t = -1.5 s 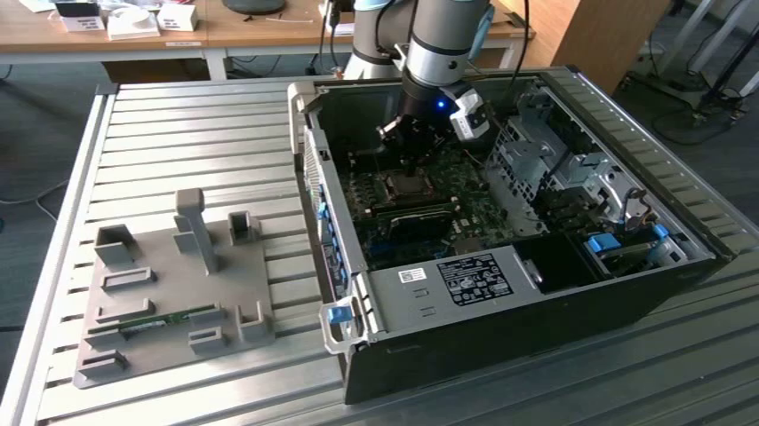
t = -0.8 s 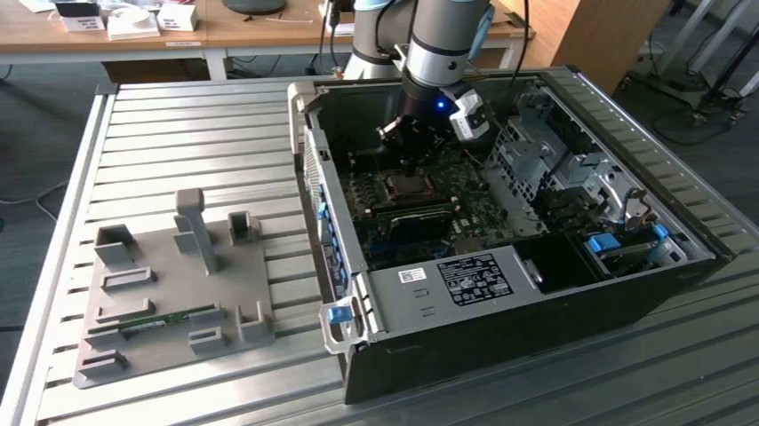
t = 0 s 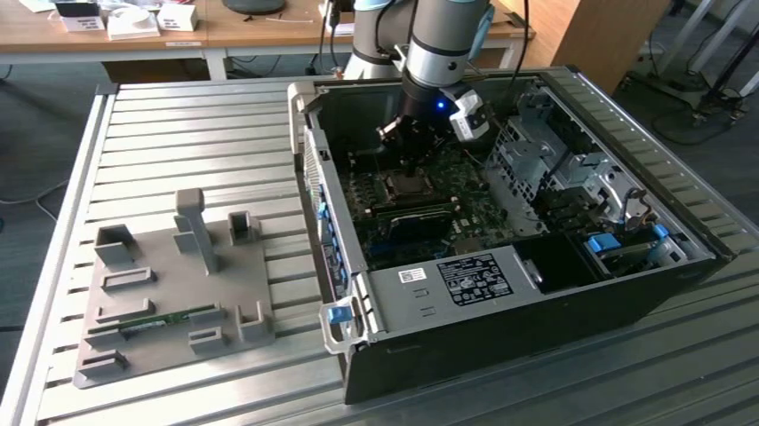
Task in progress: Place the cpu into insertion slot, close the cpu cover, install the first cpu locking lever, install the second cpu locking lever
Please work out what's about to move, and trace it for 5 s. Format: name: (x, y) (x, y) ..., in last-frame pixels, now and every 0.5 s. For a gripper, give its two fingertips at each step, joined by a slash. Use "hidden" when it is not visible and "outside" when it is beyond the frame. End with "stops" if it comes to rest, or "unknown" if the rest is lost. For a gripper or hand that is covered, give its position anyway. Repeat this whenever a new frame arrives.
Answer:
metal CPU locking lever: (379, 163) (379, 163) (379, 163) (379, 163) (380, 164) (381, 167) (381, 169) (382, 172) (383, 175) stops
gripper: (410, 171)/(410, 171) (410, 171)/(410, 171) (409, 171)/(409, 171) (409, 171)/(409, 171) (406, 172)/(405, 172) (404, 173)/(404, 173) (402, 175)/(402, 176) (400, 177)/(400, 177) stops

